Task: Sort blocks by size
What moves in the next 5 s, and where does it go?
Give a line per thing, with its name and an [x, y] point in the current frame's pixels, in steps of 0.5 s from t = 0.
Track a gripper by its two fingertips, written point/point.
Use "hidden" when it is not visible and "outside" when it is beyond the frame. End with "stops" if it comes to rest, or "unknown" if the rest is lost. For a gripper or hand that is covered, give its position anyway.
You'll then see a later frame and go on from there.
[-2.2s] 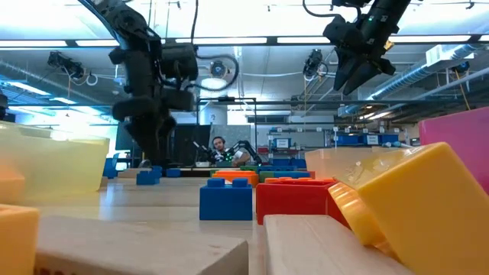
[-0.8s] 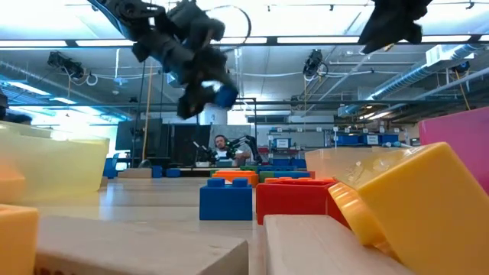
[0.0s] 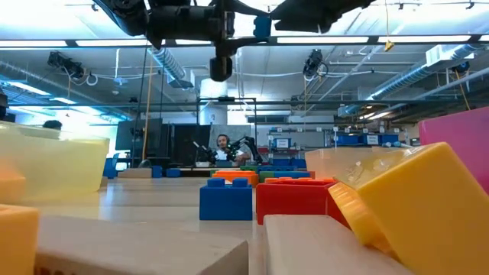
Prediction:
small blue brick: [262, 27] [262, 27] hidden [484, 50] hidden hidden hidden hidden hidden hidden hidden
robot's left gripper: [269, 36]/[271, 16] [270, 36]/[272, 15] [270, 47]/[273, 17] [271, 49]/[275, 25] [264, 66]/[272, 46] [267, 60]/[274, 40] [244, 70]/[252, 55] [223, 36]/[225, 17] [186, 24]/outside [55, 110]/outside outside
robot's right gripper: [270, 19]/[275, 29] [250, 26]/[255, 32] [260, 30]/[263, 34] [404, 37]/[396, 51] outside outside outside outside outside outside outside

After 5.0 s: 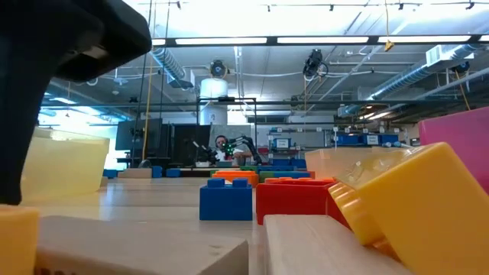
large orange-yellow brick: [18, 240] [27, 169] [39, 94] [57, 26] hidden hidden hidden hidden hidden hidden hidden
wooden Jenga block: [133, 249] [141, 246] [147, 244] stops
robot's left gripper: outside outside [22, 90]/outside [38, 68]/[24, 63] outside [2, 116]/[12, 94] [59, 69]/[50, 35] [130, 76]/[124, 54] [163, 73]/[160, 56] [164, 77]/[162, 62] [161, 78]/[158, 62]
robot's right gripper: outside outside outside outside outside outside [366, 37]/[380, 56] [301, 75]/[315, 88] [290, 93]/[302, 103] [311, 150]/[315, 150] [303, 189]/[306, 185]

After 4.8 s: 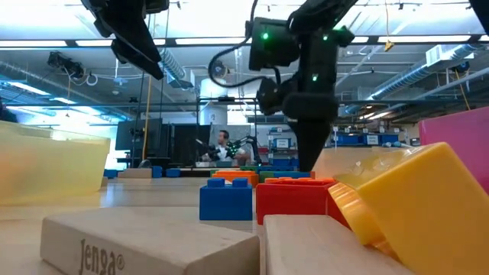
small red brick: [307, 177] [307, 177] [347, 110] [408, 55] hidden hidden hidden hidden hidden hidden hidden
robot's left gripper: [161, 78]/[158, 62] [160, 80]/[156, 67] [135, 74]/[125, 58] [131, 69]/[119, 54] [133, 67]/[118, 55] [135, 67]/[122, 58] [135, 67]/[122, 59] [138, 64]/[128, 54] [146, 60]/[144, 48] [140, 90]/[149, 75] [99, 123]/[108, 113]
robot's right gripper: [303, 174]/[306, 172] [302, 188]/[305, 186] [325, 112]/[334, 117] [480, 47]/outside outside outside outside outside [383, 35]/[399, 47] [355, 67]/[364, 74] [327, 93]/[332, 98]

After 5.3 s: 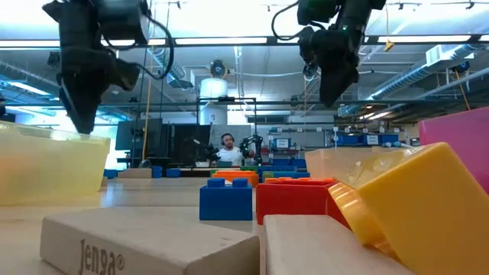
robot's left gripper: [84, 138]/[87, 132] [78, 160]/[76, 159] [62, 170]/[56, 172] [44, 174]/[37, 176] [75, 151]/[75, 151] [74, 97]/[79, 95] outside outside outside outside outside
robot's right gripper: [322, 101]/[327, 106] [316, 89]/[321, 95] [315, 88]/[321, 95] [315, 88]/[321, 95] [315, 88]/[320, 94] [318, 89]/[324, 95] [314, 80]/[321, 88] [316, 74]/[323, 83] [317, 72]/[324, 82] [329, 62]/[334, 74] [346, 27]/[350, 42]

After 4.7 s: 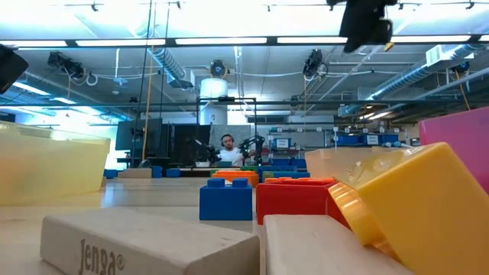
robot's left gripper: outside outside outside [103, 104]/[117, 86] [153, 98]/[159, 91] [169, 106]/[171, 96] [171, 104]/[173, 94] [171, 104]/[174, 94] [171, 105]/[174, 94] [172, 104]/[176, 93] [176, 101]/[180, 90]
robot's right gripper: [342, 38]/[346, 53] [343, 33]/[347, 47] [290, 44]/[294, 57] [254, 86]/[258, 92] [231, 92]/[239, 97] [260, 138]/[277, 142] [277, 169]/[288, 168] [278, 172]/[289, 172] [280, 180]/[289, 179] [281, 175]/[287, 174] [273, 93]/[281, 96]

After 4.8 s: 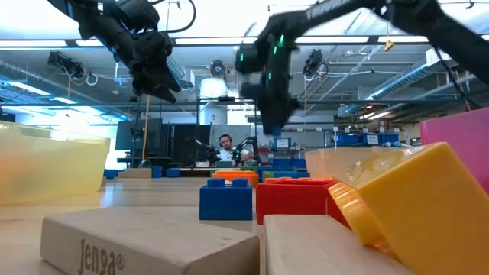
small blue brick: [275, 131] [312, 34] hidden hidden hidden hidden hidden hidden hidden hidden hidden
robot's left gripper: [175, 101]/[179, 91] [176, 100]/[180, 90] [176, 100]/[180, 90] [176, 100]/[180, 91] [175, 101]/[180, 93] [173, 103]/[180, 94] [127, 123]/[141, 121] [116, 137]/[133, 137] [92, 163]/[106, 168] [88, 170]/[103, 177] [83, 171]/[98, 177]
robot's right gripper: [269, 133]/[276, 134] [303, 37]/[312, 42] [438, 8]/[454, 15] outside outside outside outside outside outside outside outside

